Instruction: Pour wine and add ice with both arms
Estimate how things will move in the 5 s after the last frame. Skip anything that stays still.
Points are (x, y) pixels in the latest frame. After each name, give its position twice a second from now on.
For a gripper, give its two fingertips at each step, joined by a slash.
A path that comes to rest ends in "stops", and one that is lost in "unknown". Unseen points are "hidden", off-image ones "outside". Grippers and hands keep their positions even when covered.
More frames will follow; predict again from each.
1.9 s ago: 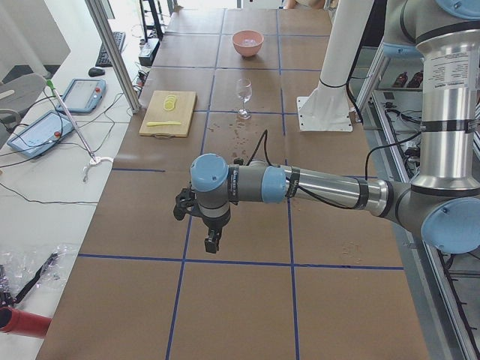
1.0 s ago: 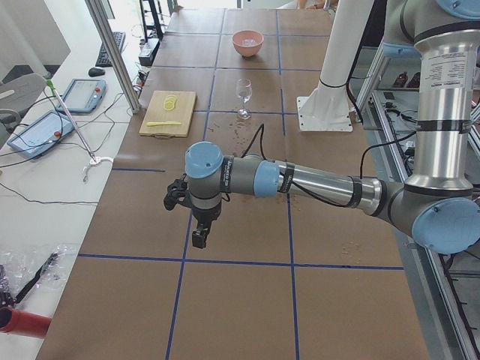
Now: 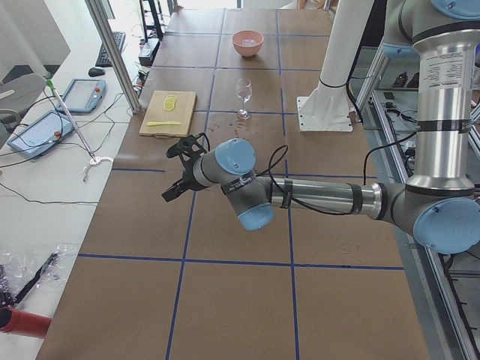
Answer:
robot's left gripper: (166, 195)/(187, 180) (183, 167)/(199, 152) (203, 162)/(215, 146) (222, 160)/(230, 145) (231, 166)/(237, 151) (234, 170)/(240, 156) (233, 174)/(239, 160) (234, 177)/(239, 164) (236, 176)/(239, 167) stops

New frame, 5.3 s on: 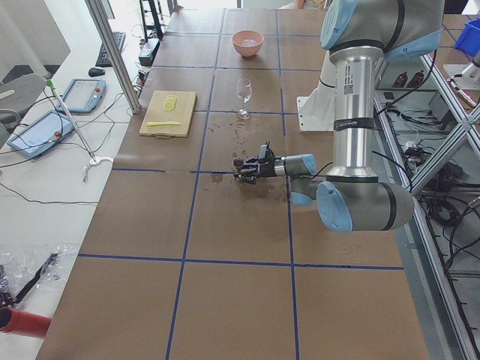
steel jigger: (239, 169) (239, 169) (238, 168) (237, 167) (237, 163) (239, 153) (241, 138) (241, 127) (241, 115) (241, 103) (241, 94)
robot's left gripper: (234, 176)/(236, 169) (236, 176)/(238, 169) (236, 175)/(238, 169) (236, 172)/(237, 169) (235, 167)/(236, 163) (236, 158)/(237, 155) (238, 142)/(240, 139) (238, 131)/(240, 129) (237, 118)/(239, 116) (237, 105)/(239, 104) (238, 96)/(239, 95)

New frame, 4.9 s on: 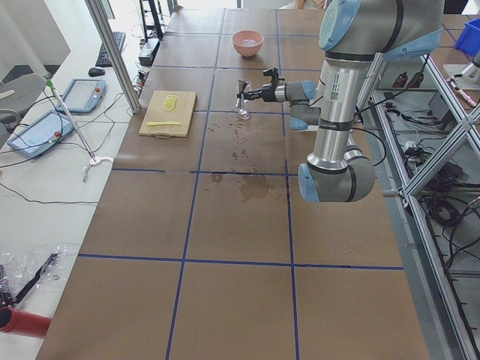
steel jigger: (241, 94) (241, 91) (241, 88) (241, 85) (240, 84) (238, 83) (236, 84) (235, 84) stops
robot's left gripper: (237, 97)/(239, 96) (238, 91)/(240, 91) (239, 88)/(241, 88) (239, 88)/(241, 89) (239, 86)/(241, 88) (235, 86)/(237, 88) (233, 86)/(235, 89) (232, 86)/(234, 89) (231, 85)/(233, 88) (230, 83)/(231, 87) (230, 81)/(231, 85)

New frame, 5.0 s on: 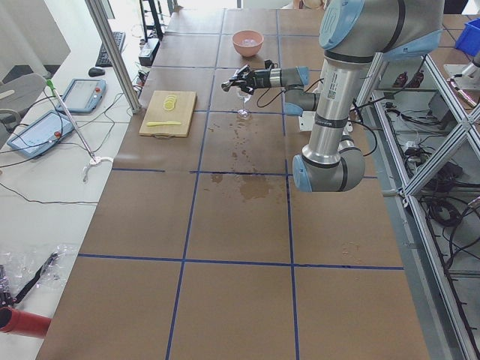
steel jigger: (233, 81) (232, 81) (230, 81) (229, 87) (231, 109) (233, 131) (235, 147) (237, 157) (240, 167) (242, 169) (244, 169)
robot's left gripper: (230, 81)/(231, 85) (230, 77)/(231, 81) (229, 77)/(231, 80) (224, 87)/(226, 90) (224, 107)/(226, 109) (228, 132)/(231, 133) (230, 156)/(233, 154) (232, 168)/(235, 164) (238, 174)/(240, 170) (241, 173)/(243, 170) (243, 173)/(244, 169)

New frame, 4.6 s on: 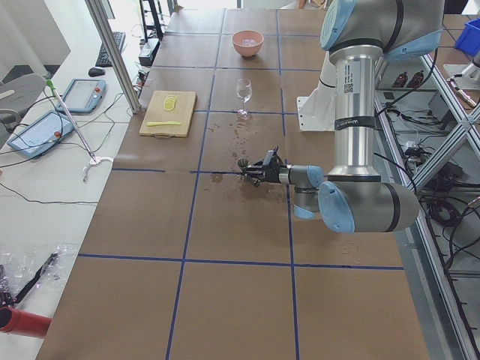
robot's left gripper: (241, 173)/(243, 169) (243, 173)/(245, 169) (243, 172)/(245, 169) (243, 172)/(245, 168) (242, 173)/(247, 165) (240, 170)/(247, 155) (238, 157)/(247, 142) (222, 148)/(233, 135) (182, 145)/(198, 136) (142, 157)/(162, 150) (135, 201)/(154, 184)

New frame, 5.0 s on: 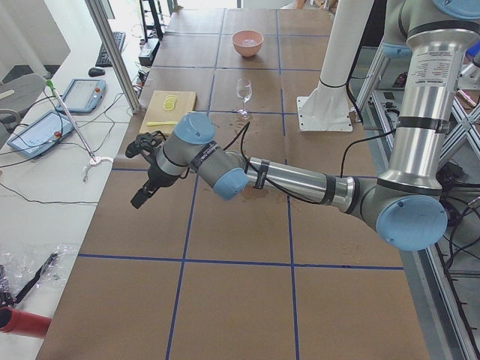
robot's left gripper: (136, 205)/(155, 187) (181, 257)/(190, 231) (228, 266)/(231, 239) (231, 266)/(233, 238) (228, 262)/(231, 235) (225, 260)/(229, 233) stops
robot's right gripper: outside outside outside outside (241, 7)/(240, 2) (243, 27)/(242, 20) (245, 35)/(245, 29) (246, 41)/(246, 36) (248, 45)/(247, 39) stops

